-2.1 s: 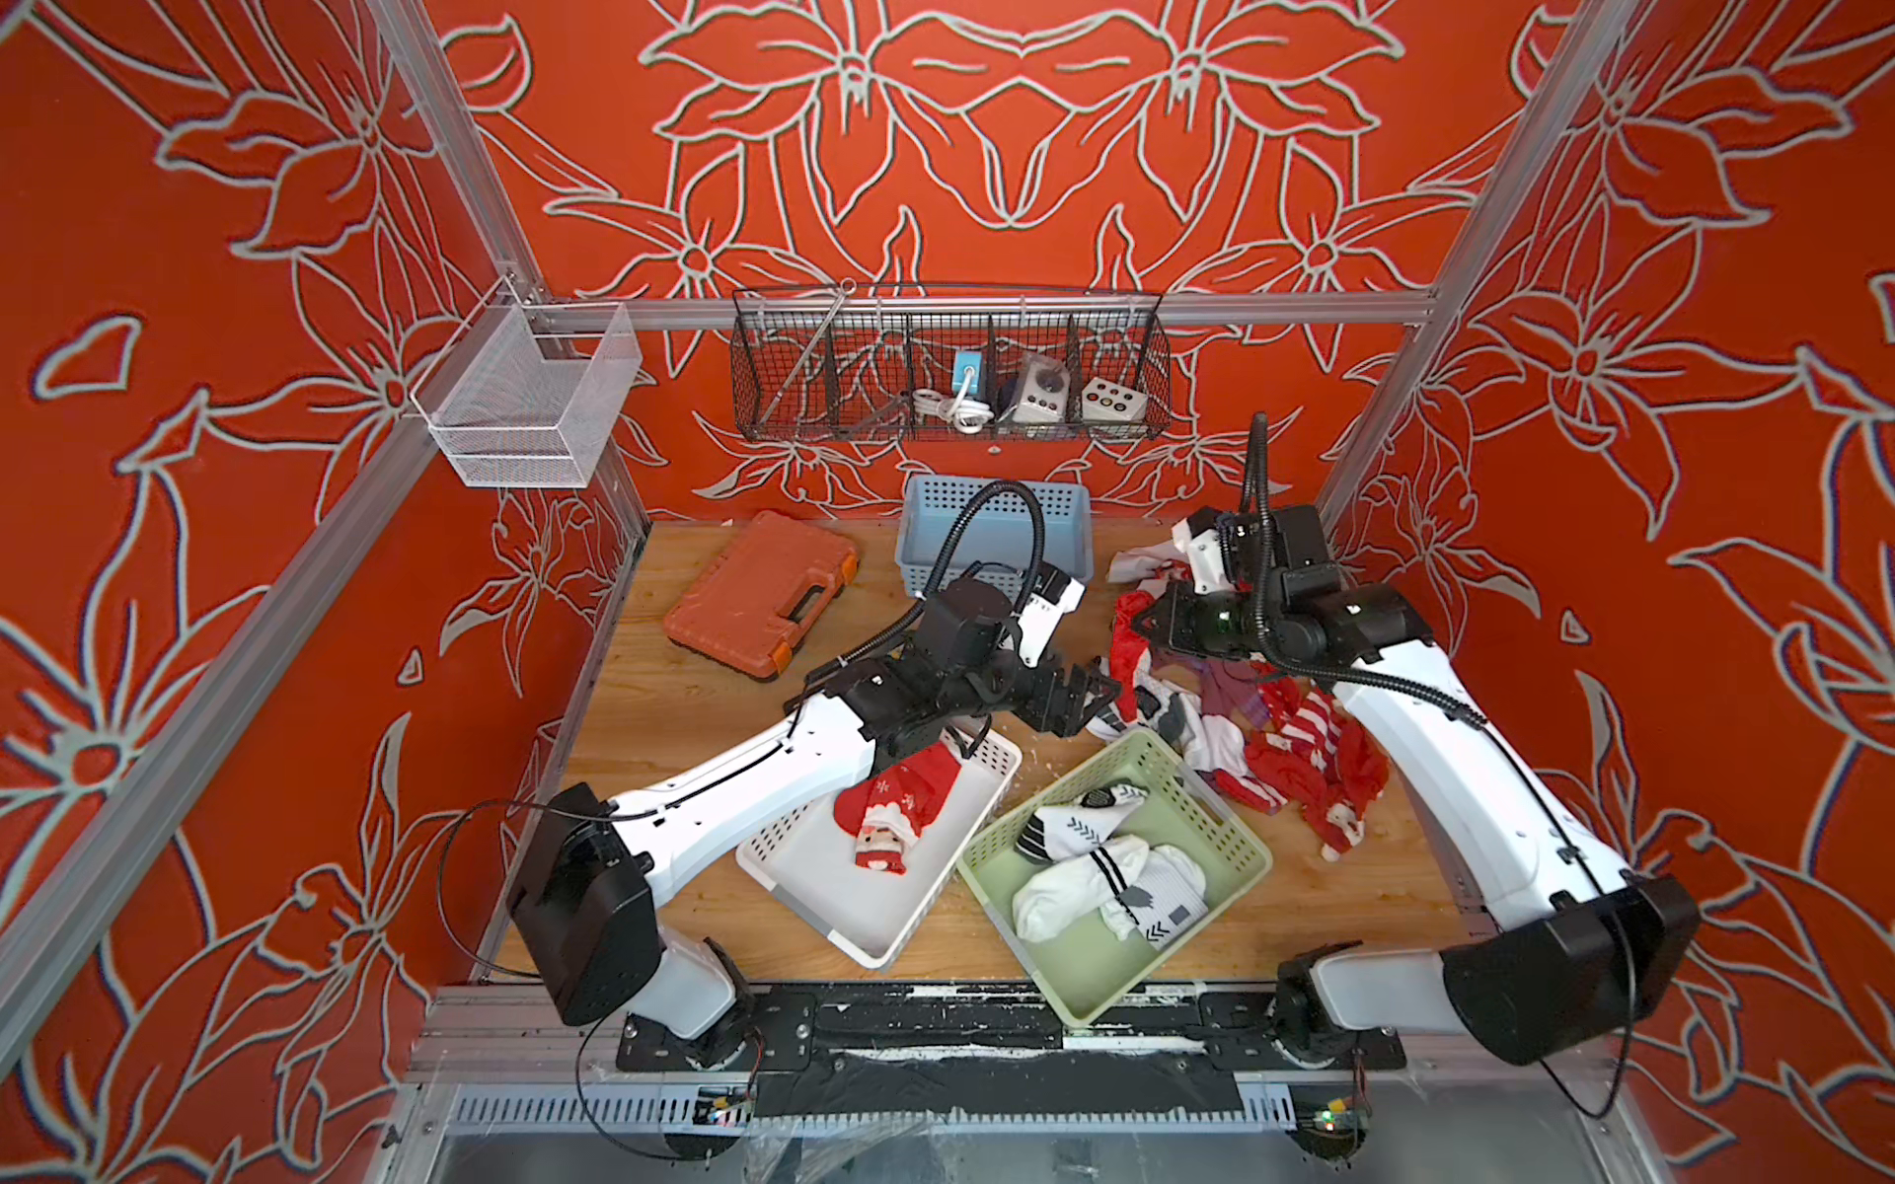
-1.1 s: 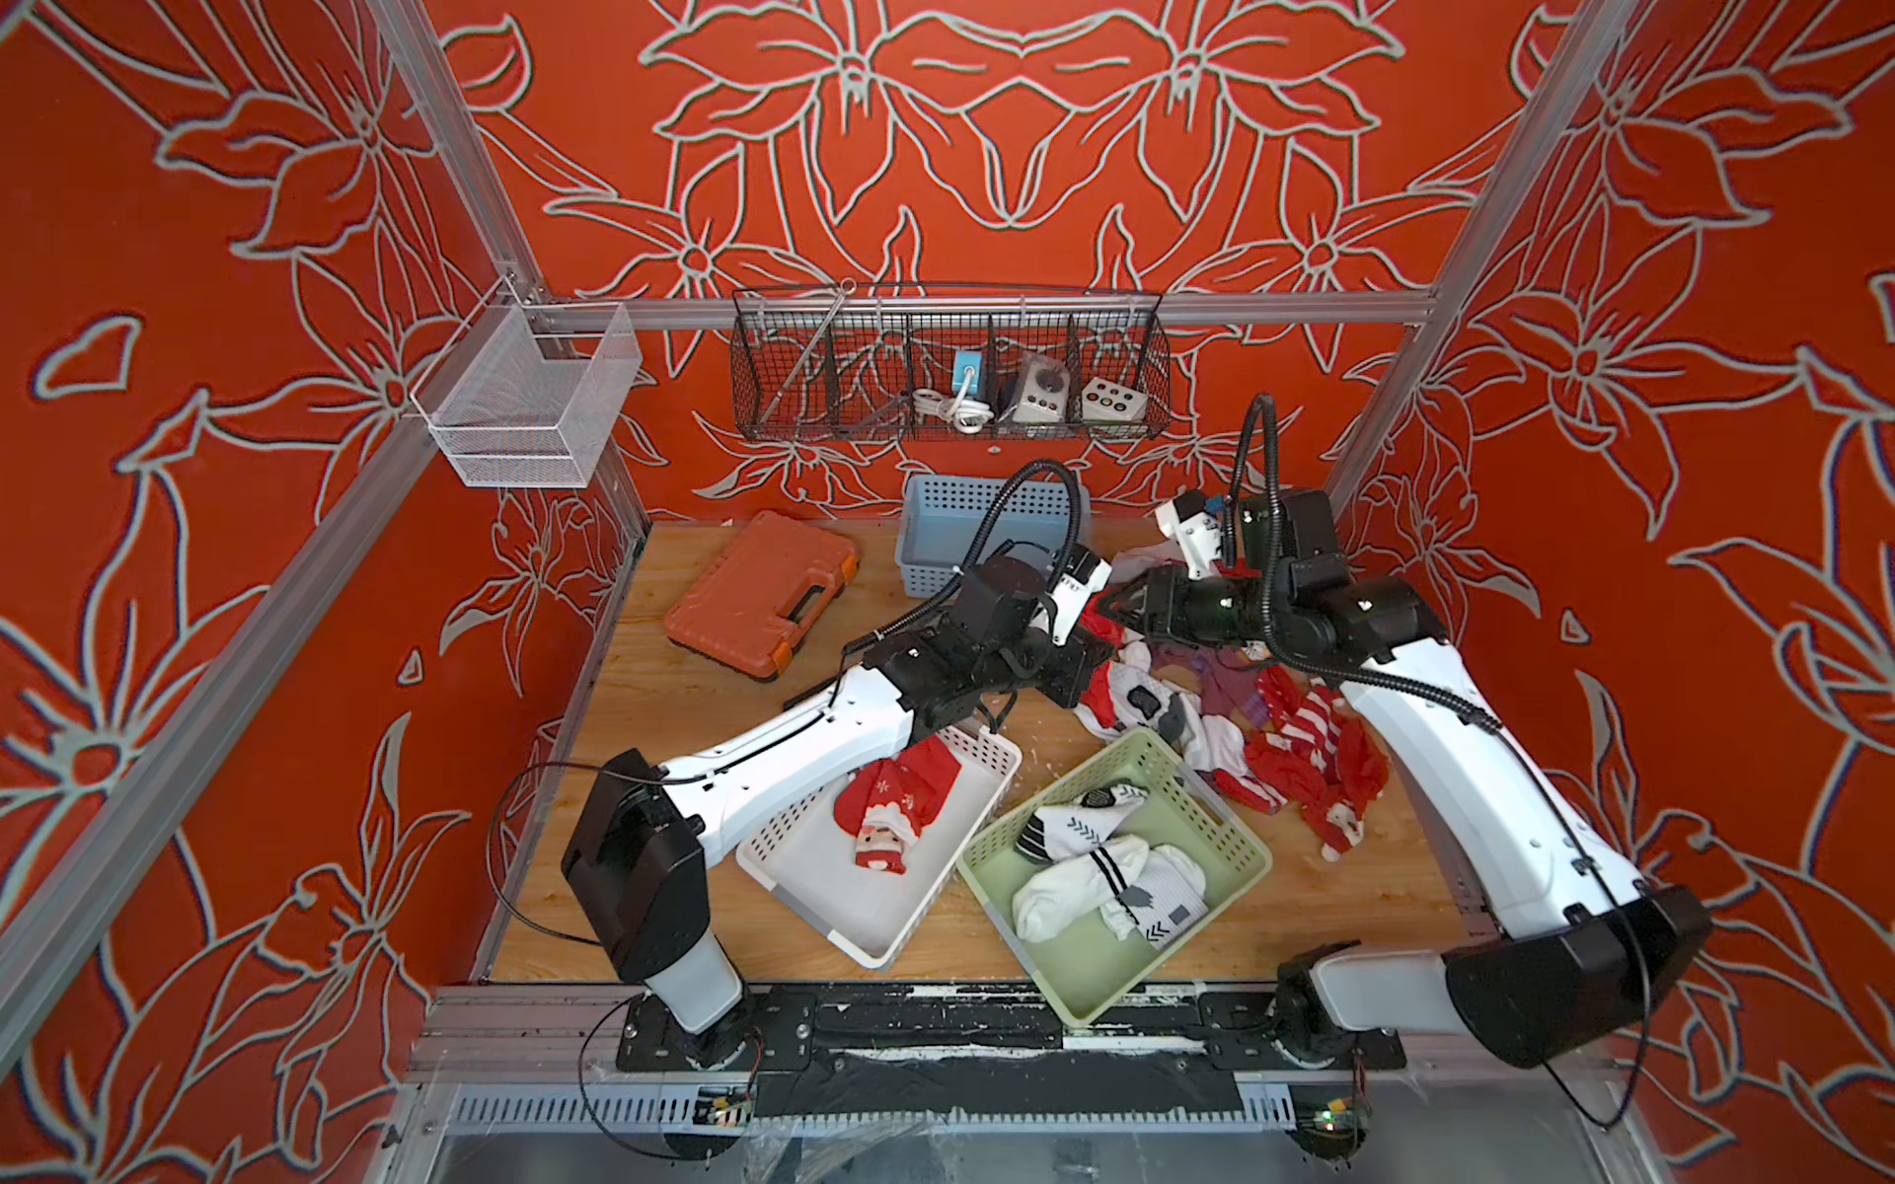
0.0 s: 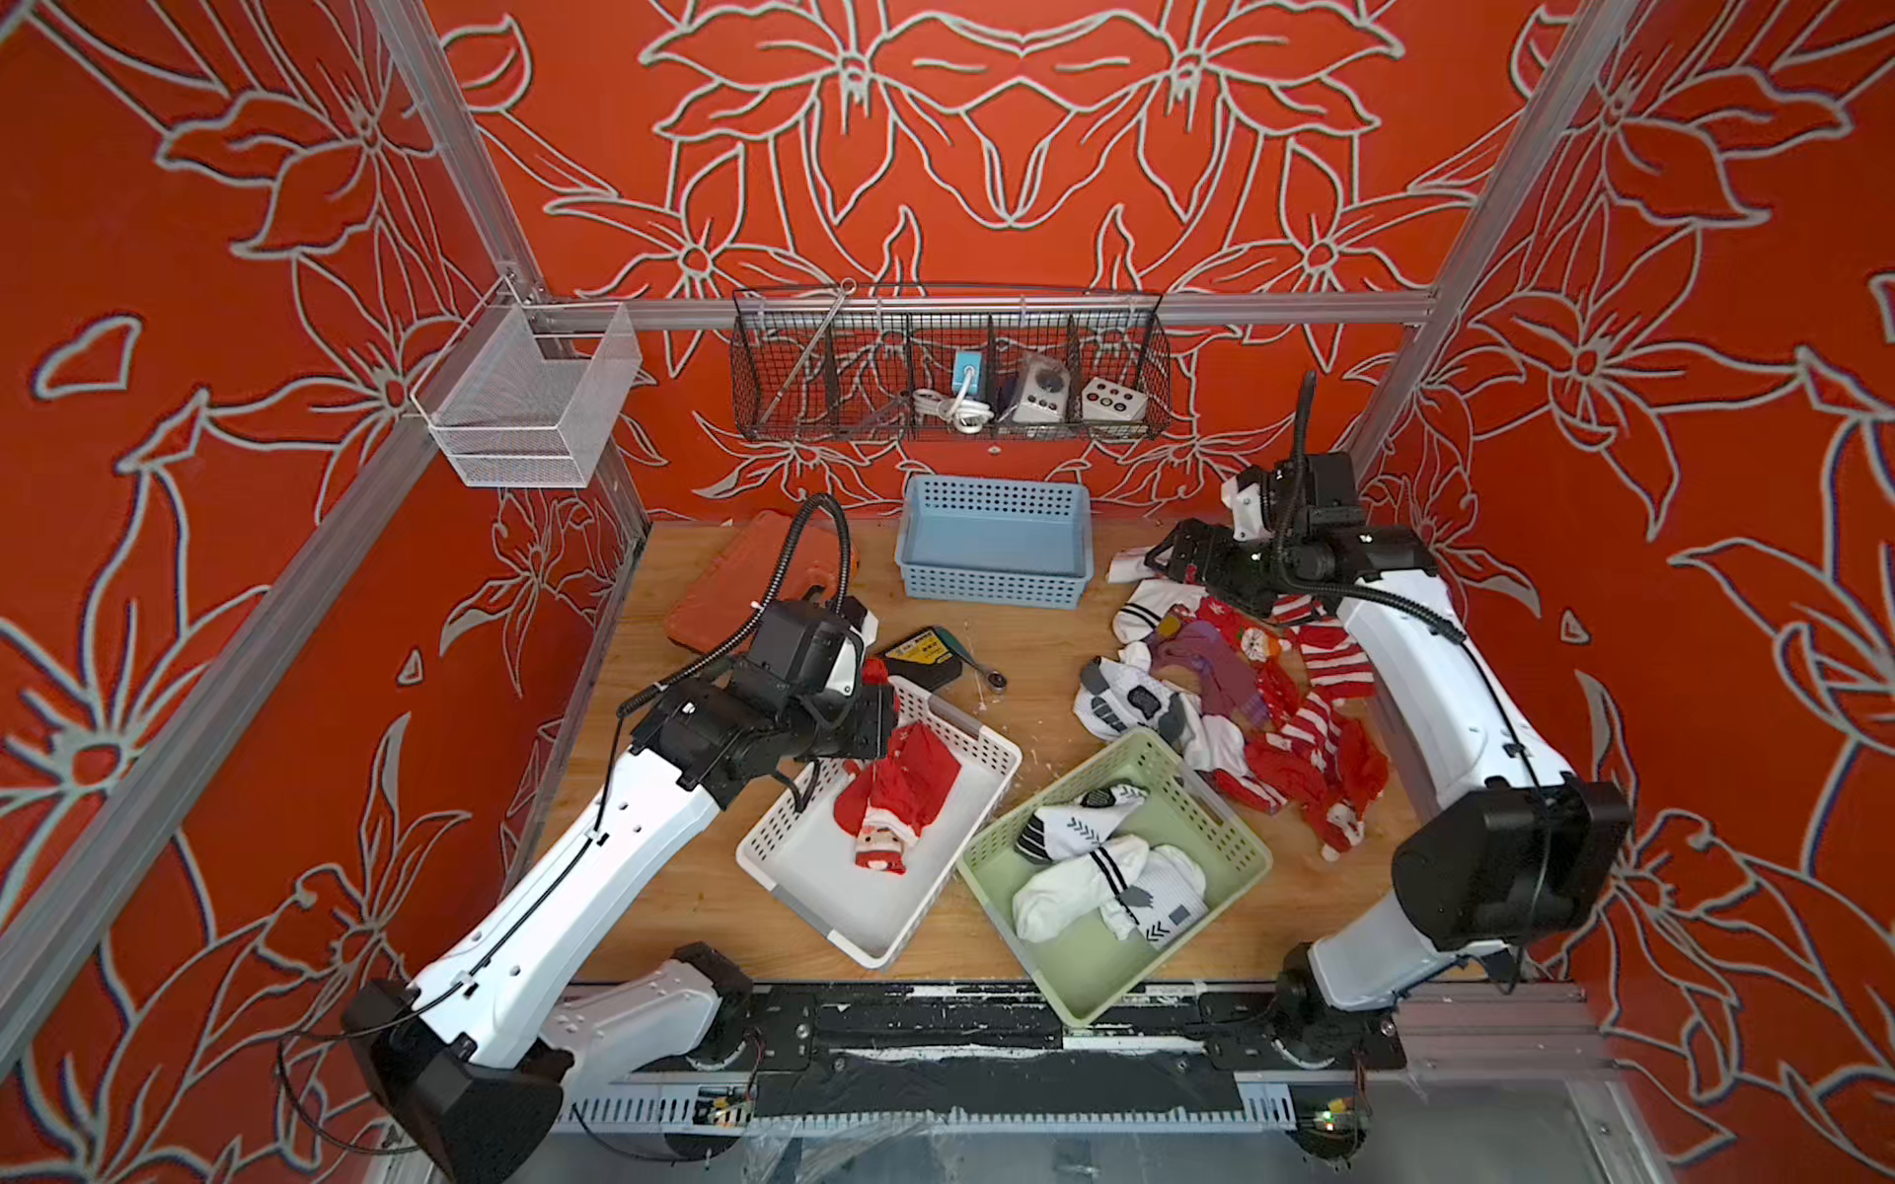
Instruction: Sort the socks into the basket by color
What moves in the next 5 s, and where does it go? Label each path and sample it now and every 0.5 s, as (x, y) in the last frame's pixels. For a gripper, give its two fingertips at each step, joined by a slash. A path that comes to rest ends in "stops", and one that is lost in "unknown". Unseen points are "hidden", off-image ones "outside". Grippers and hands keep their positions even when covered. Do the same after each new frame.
plain red sock: (868, 740) (870, 841) (869, 877) (876, 869) stops
red snowflake sock: (1279, 699) (1279, 699) (1279, 699) (1279, 697) (1279, 690) (1279, 684) (1269, 663) (1241, 640) (1169, 639) (1117, 621) (1094, 603)
left gripper: (879, 719)/(885, 728) (866, 793)/(875, 793) (872, 818)/(885, 811) (880, 816)/(911, 792) (897, 782)/(923, 754) (914, 748)/(934, 717) (937, 719)/(947, 681) (969, 700)/(972, 656) (1022, 709)/(1033, 664) (1072, 709)/(1085, 666) (1084, 686)/(1098, 649)
right gripper: (1155, 545)/(1158, 571) (1192, 557)/(1187, 584) (1210, 572)/(1202, 601) (1223, 581)/(1216, 609) (1240, 612)/(1240, 633) (1258, 644)/(1264, 656) (1253, 636)/(1259, 644) (1227, 603)/(1230, 612) (1174, 587)/(1177, 596) (1128, 575)/(1131, 584) (1103, 565)/(1103, 575)

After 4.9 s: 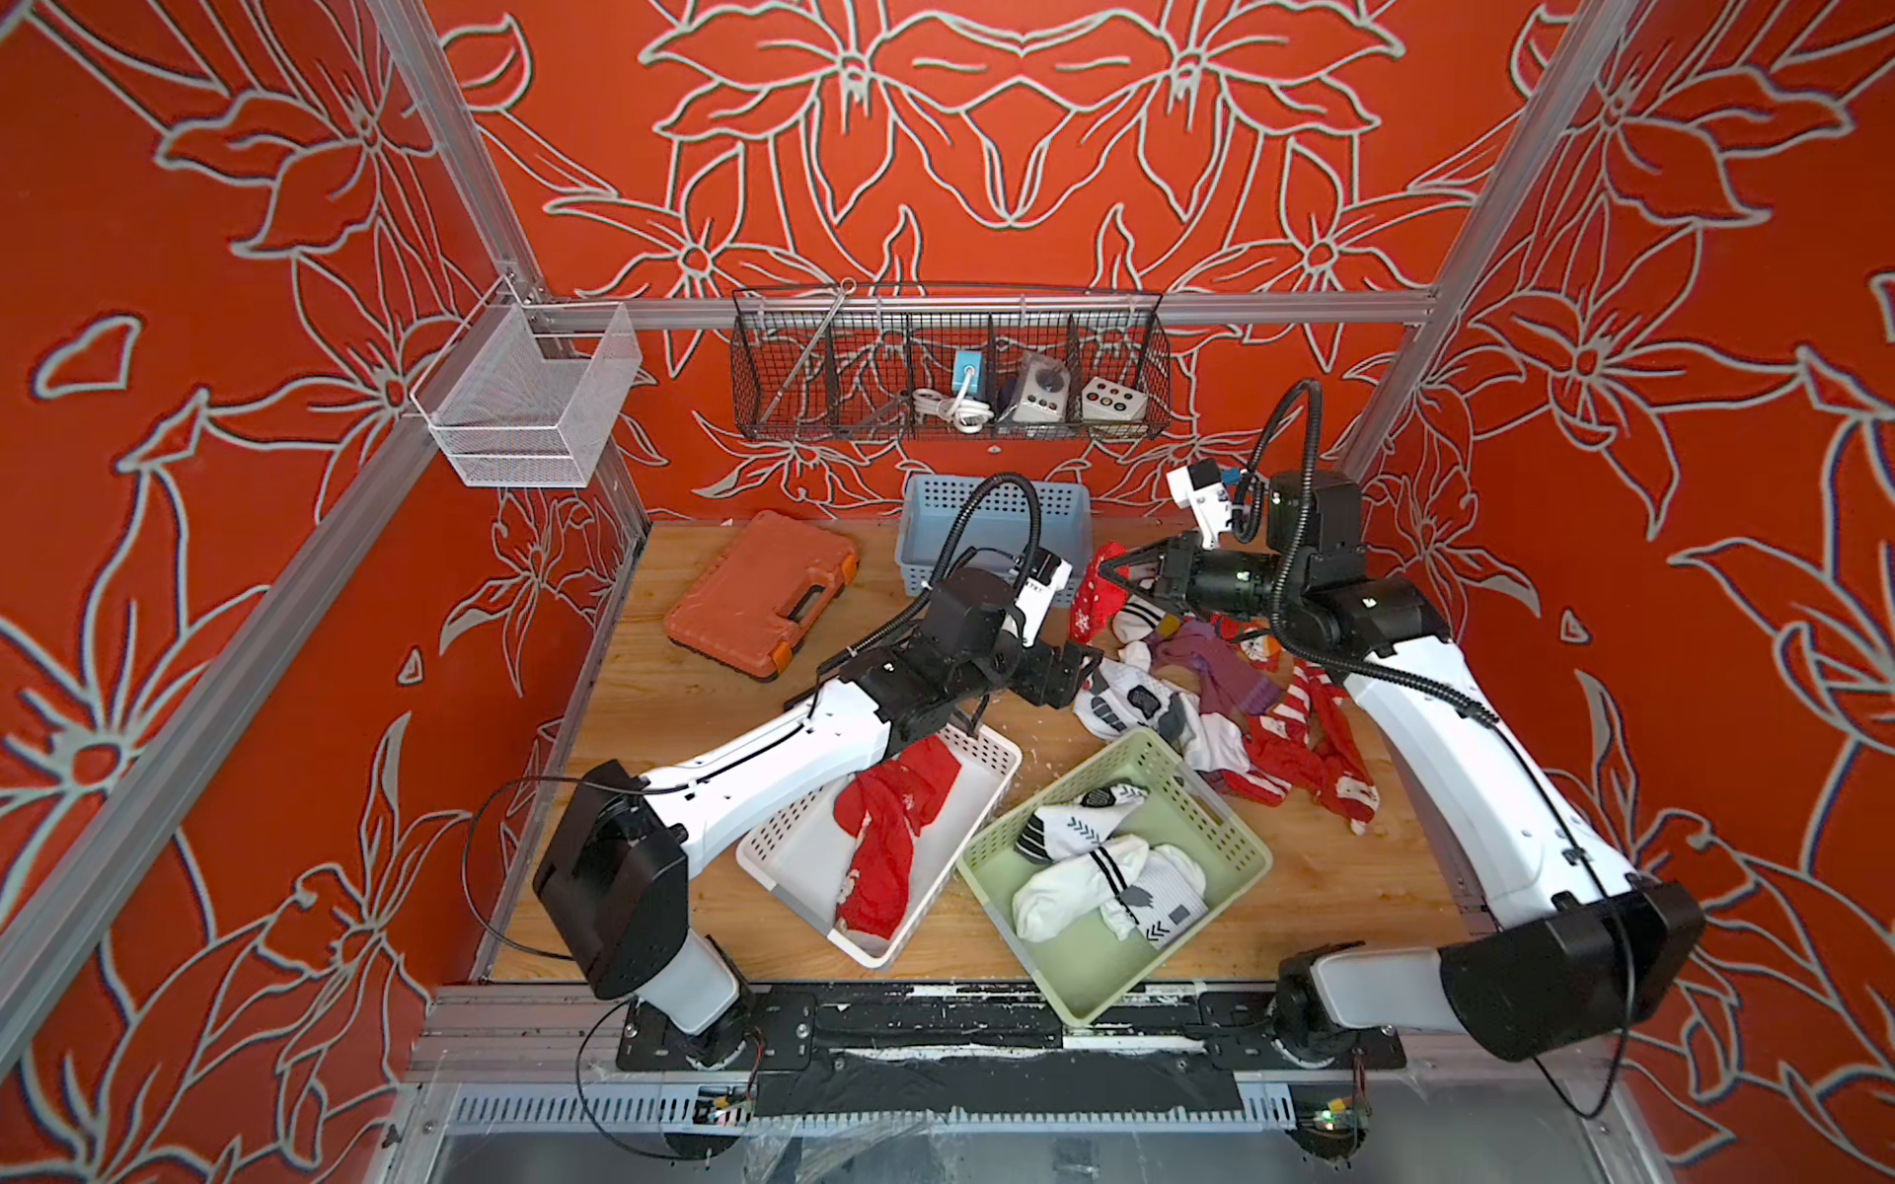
red snowflake sock: (1095, 604) (1087, 601) (1016, 592) (920, 711) (861, 844) (856, 854) (864, 836) stops
red and white striped sock: (1270, 737) (1270, 737) (1270, 737) (1270, 737) (1270, 737) (1270, 737) (1268, 741) (1267, 739) (1249, 705) (1195, 664) (1139, 618)
left gripper: (1087, 693)/(1102, 651) (1069, 645)/(1075, 633) (995, 651)/(1001, 642) (895, 757)/(904, 748) (875, 826)/(885, 819) (892, 820)/(924, 798) (906, 773)/(930, 744) (923, 745)/(940, 711) (963, 720)/(976, 681) (1024, 720)/(1043, 679) (1077, 707)/(1103, 670)
right gripper: (1104, 565)/(1104, 574) (1093, 559)/(1095, 577) (1078, 536)/(1093, 565) (1126, 540)/(1139, 570) (1182, 558)/(1176, 591) (1225, 619)/(1223, 654) (1251, 663)/(1265, 690) (1263, 679)/(1276, 693) (1245, 644)/(1249, 653) (1203, 602)/(1206, 611) (1150, 577)/(1153, 586)

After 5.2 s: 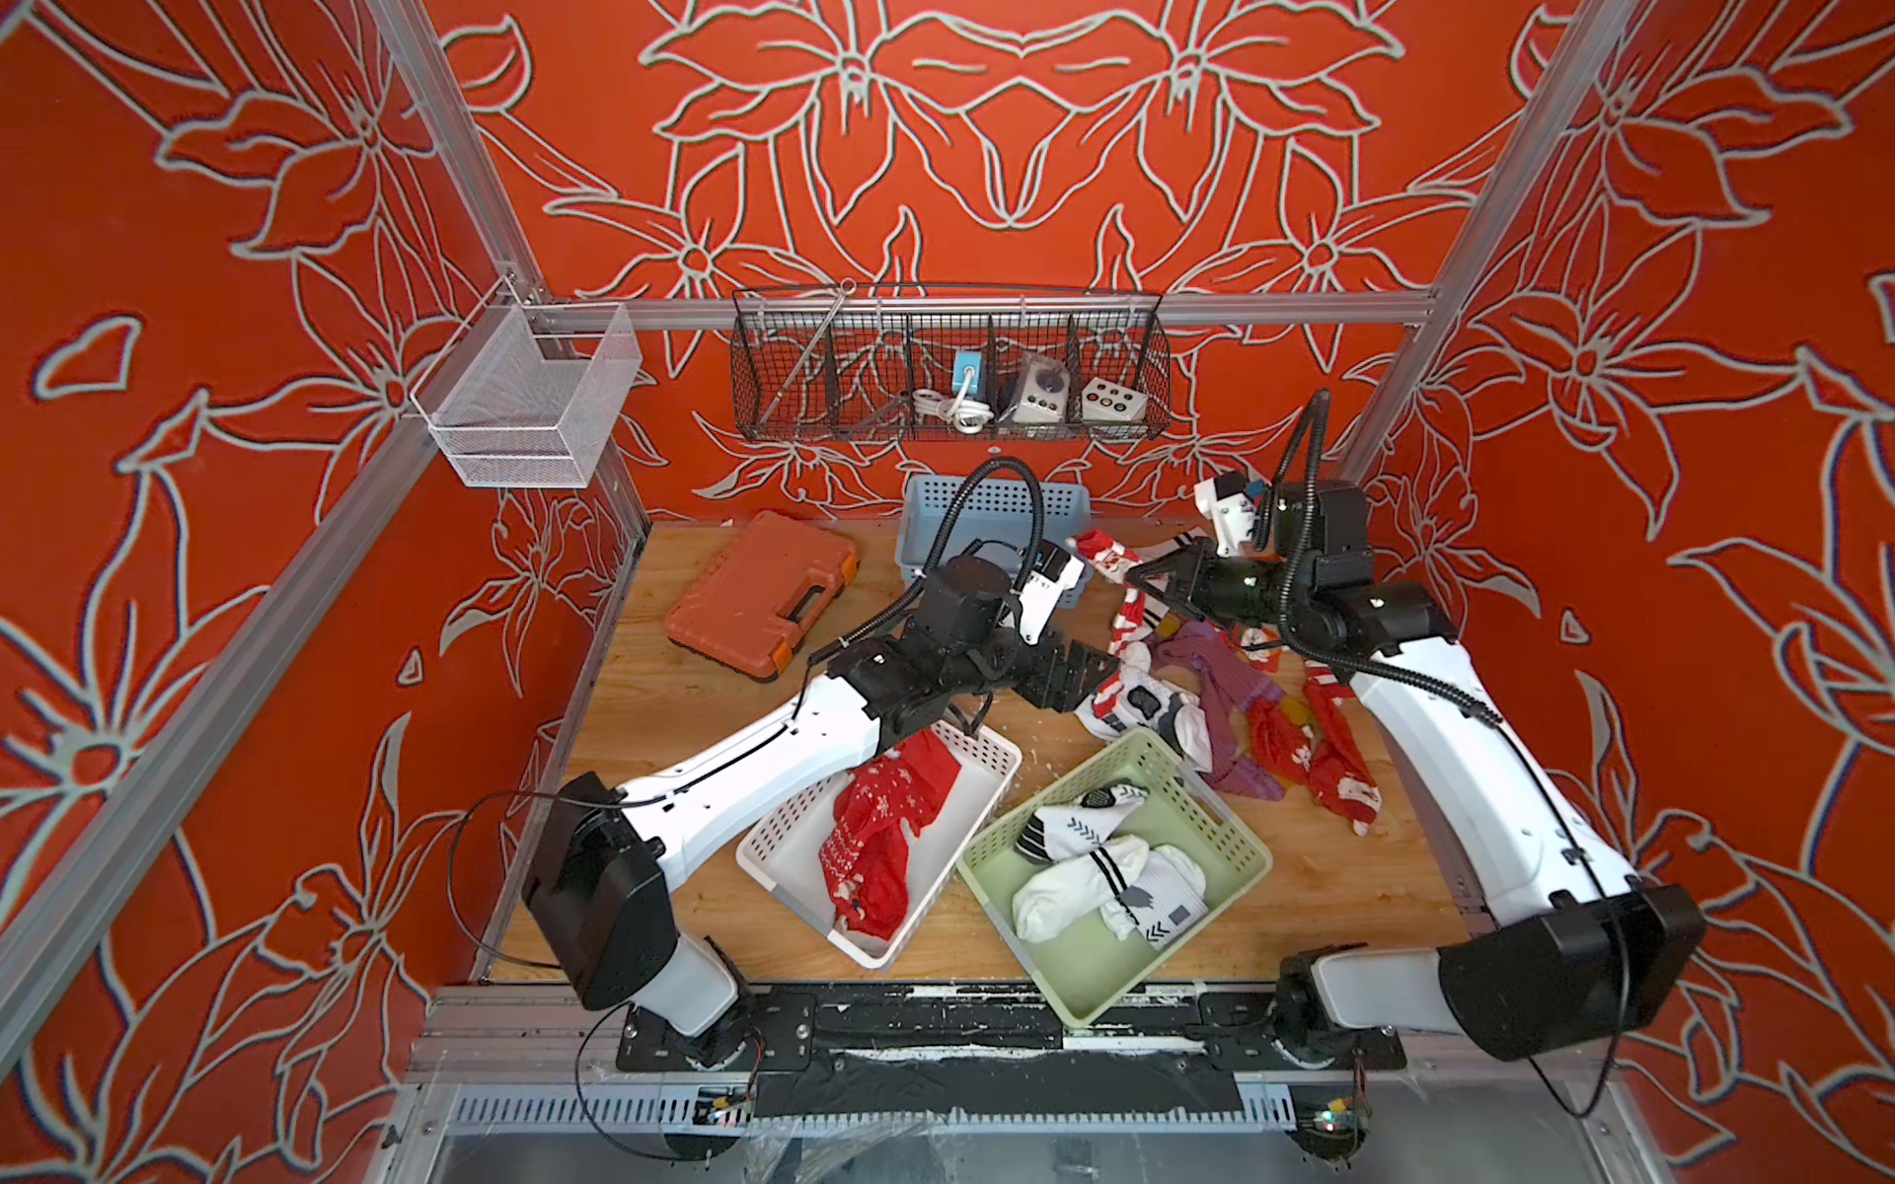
red and white striped sock: (1122, 601) (1110, 651) (1059, 663) (933, 734) (856, 850) (859, 850) (876, 835) stops
plain red sock: (1282, 740) (1282, 740) (1282, 740) (1282, 740) (1282, 740) (1282, 740) (1282, 743) (1268, 707) (1206, 629) (1125, 598) (1091, 606)
left gripper: (1093, 699)/(1119, 663) (1102, 636)/(1113, 622) (1056, 648)/(1062, 639) (933, 707)/(939, 699) (897, 793)/(906, 787) (897, 799)/(918, 793) (918, 787)/(944, 758) (946, 733)/(963, 697) (999, 715)/(1017, 676) (1059, 705)/(1082, 665) (1077, 673)/(1094, 646)
right gripper: (1131, 571)/(1134, 580) (1110, 568)/(1110, 577) (1098, 547)/(1114, 579) (1095, 559)/(1116, 589) (1119, 589)/(1131, 619) (1214, 636)/(1220, 669) (1243, 707)/(1267, 731) (1241, 690)/(1249, 699) (1203, 634)/(1206, 643) (1123, 598)/(1125, 607) (1082, 599)/(1084, 610)

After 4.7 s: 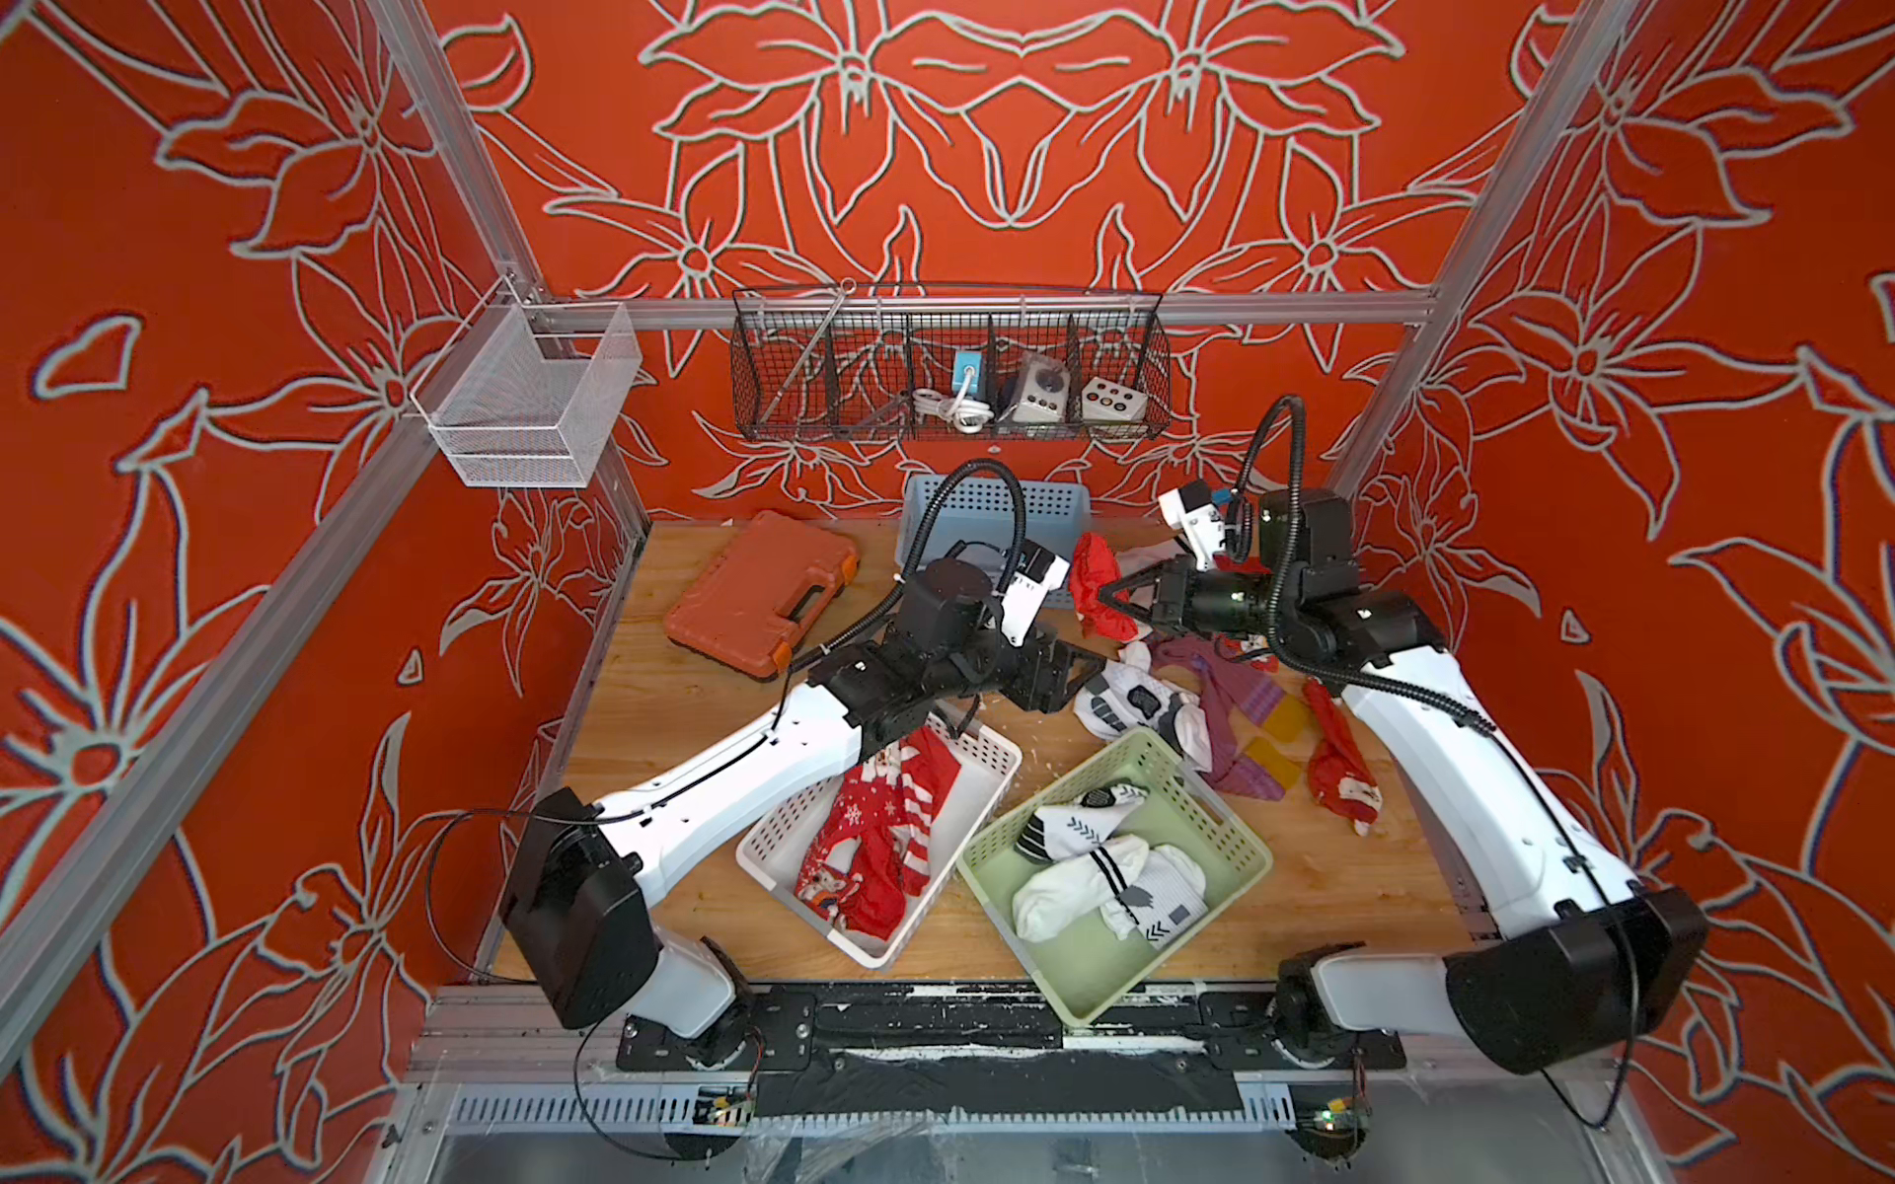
plain red sock: (1102, 592) (1084, 616) (1048, 625) (997, 693) (945, 760) (953, 772) stops
red Santa sock: (1338, 764) (1338, 764) (1338, 764) (1338, 764) (1338, 764) (1338, 764) (1340, 769) (1333, 768) (1310, 728) (1244, 659) (1175, 618)
left gripper: (1075, 696)/(1102, 657) (1078, 657)/(1090, 639) (1048, 654)/(1054, 645) (998, 714)/(1006, 706) (948, 773)/(957, 767) (950, 796)/(969, 782) (953, 792)/(977, 770) (947, 770)/(969, 742) (951, 738)/(967, 704) (973, 715)/(990, 677) (1026, 697)/(1048, 657)
right gripper: (1102, 592)/(1102, 601) (1069, 604)/(1072, 616) (1057, 574)/(1075, 601) (1128, 583)/(1135, 611) (1199, 591)/(1194, 620) (1261, 657)/(1271, 686) (1294, 704)/(1315, 731) (1304, 712)/(1317, 726) (1291, 674)/(1297, 682) (1248, 623)/(1252, 632) (1191, 592)/(1194, 601)

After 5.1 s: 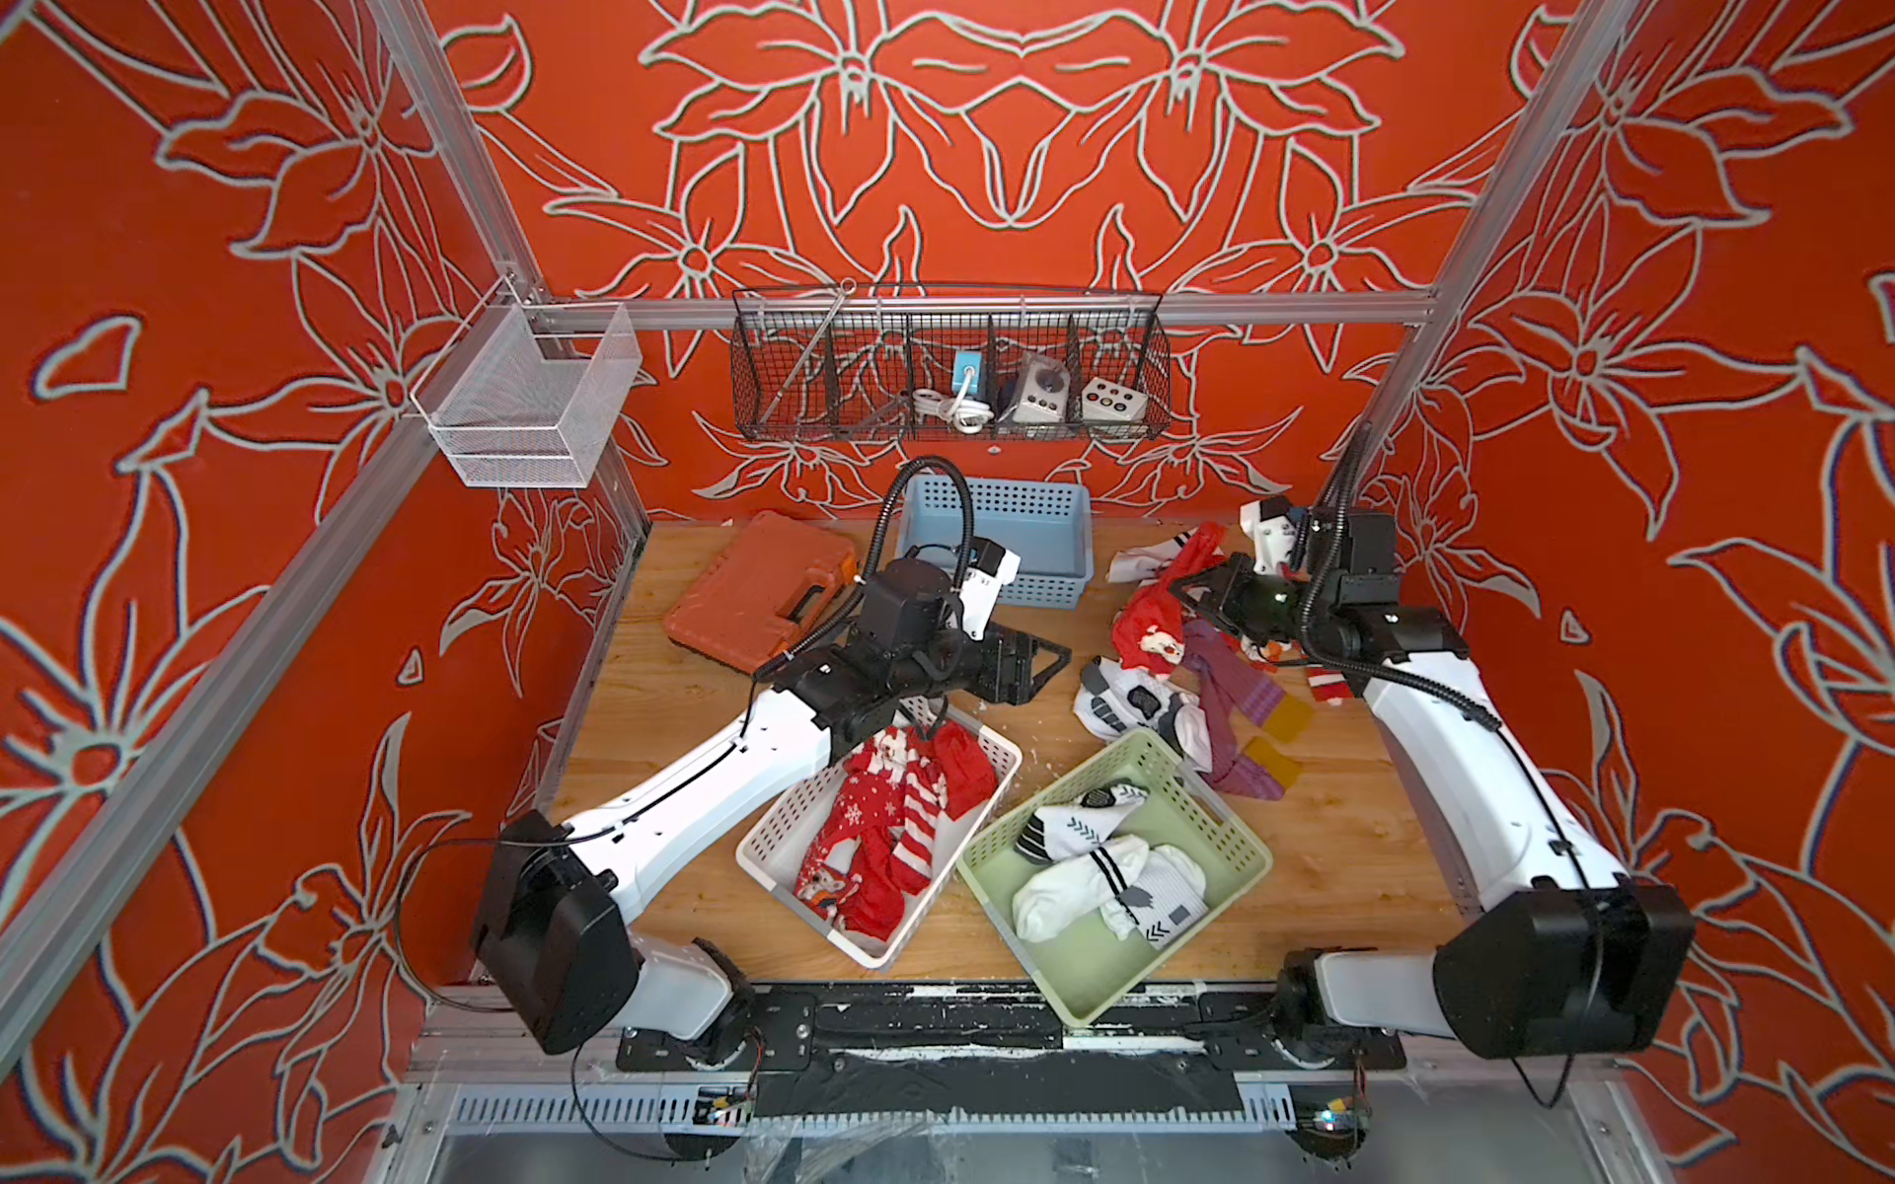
red Santa sock: (1158, 610) (1111, 599) (1090, 586) (1061, 595) (999, 649) (902, 761) (834, 844) (838, 845) stops
left gripper: (1042, 693)/(1066, 651) (1071, 687)/(1101, 649) (1075, 667)/(1099, 638) (1056, 640)/(1064, 629) (998, 673)/(1004, 664) (909, 765)/(919, 758) (850, 838)/(876, 818) (837, 814)/(866, 793) (838, 839)/(873, 826) (848, 841)/(883, 831) (869, 801)/(894, 776)
right gripper: (1175, 586)/(1179, 595) (1120, 578)/(1122, 587) (1084, 582)/(1086, 591) (1067, 578)/(1076, 594) (1060, 562)/(1081, 588) (1060, 583)/(1093, 608) (1060, 598)/(1102, 622) (1061, 599)/(1102, 622) (1067, 600)/(1108, 625) (1085, 597)/(1122, 624) (1146, 589)/(1164, 618)

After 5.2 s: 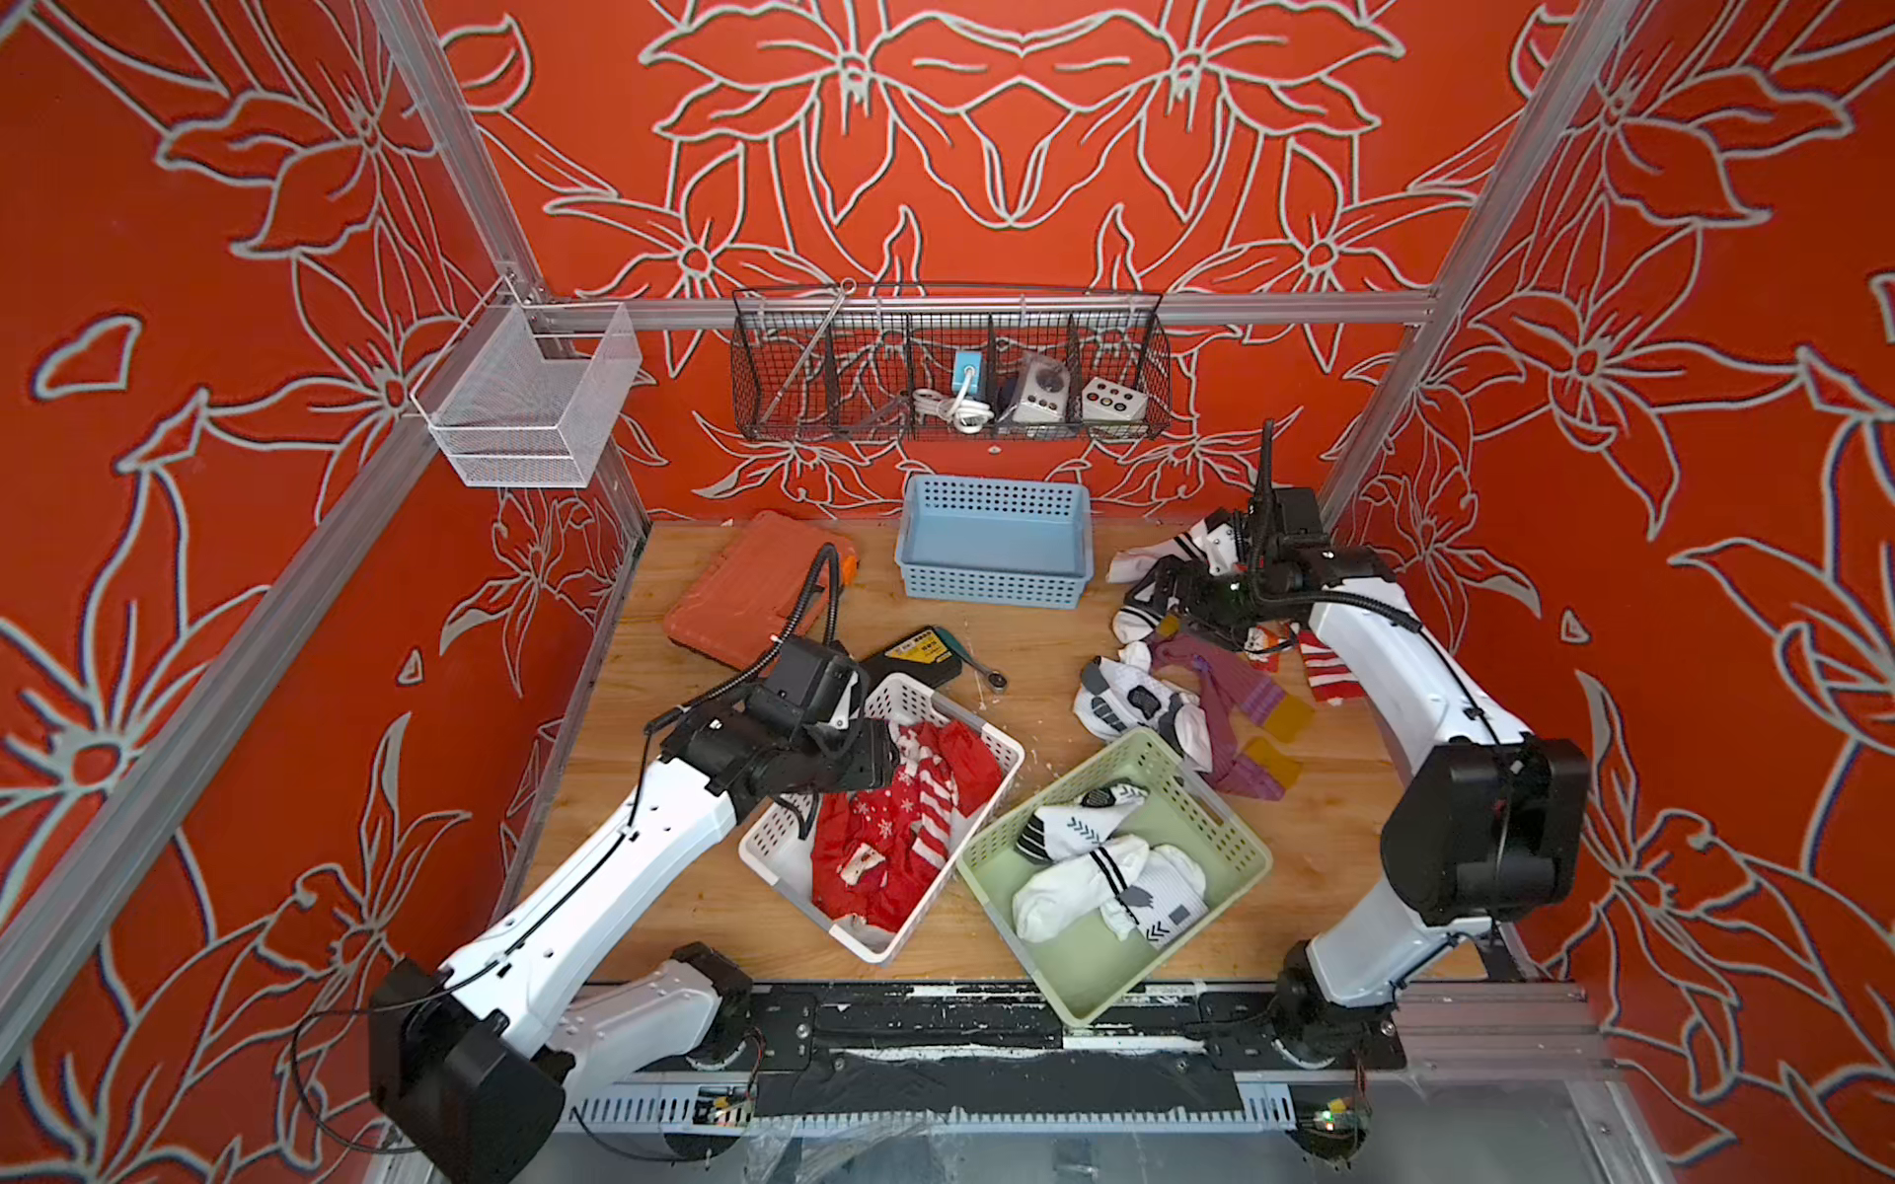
red and white striped sock: (1332, 663) (1332, 663) (1332, 663) (1332, 663) (1332, 663) (1332, 663) (1332, 663) (1330, 663) (1321, 648) (1282, 630) (1223, 619)
left gripper: (876, 787)/(897, 758) (894, 734)/(912, 702) (932, 706)/(943, 667) (944, 698)/(949, 657) (951, 693)/(951, 648) (951, 693)/(951, 648) (951, 692)/(952, 648) (953, 687)/(956, 645) (959, 686)/(963, 645) (974, 688)/(980, 647) (983, 704)/(992, 666)
right gripper: (1167, 586)/(1179, 616) (1175, 574)/(1175, 607) (1192, 577)/(1186, 608) (1221, 577)/(1213, 608) (1260, 580)/(1254, 610) (1302, 597)/(1297, 626) (1310, 622)/(1312, 646) (1318, 651)/(1326, 663) (1310, 628)/(1315, 637) (1266, 607)/(1269, 616) (1214, 607)/(1217, 616)

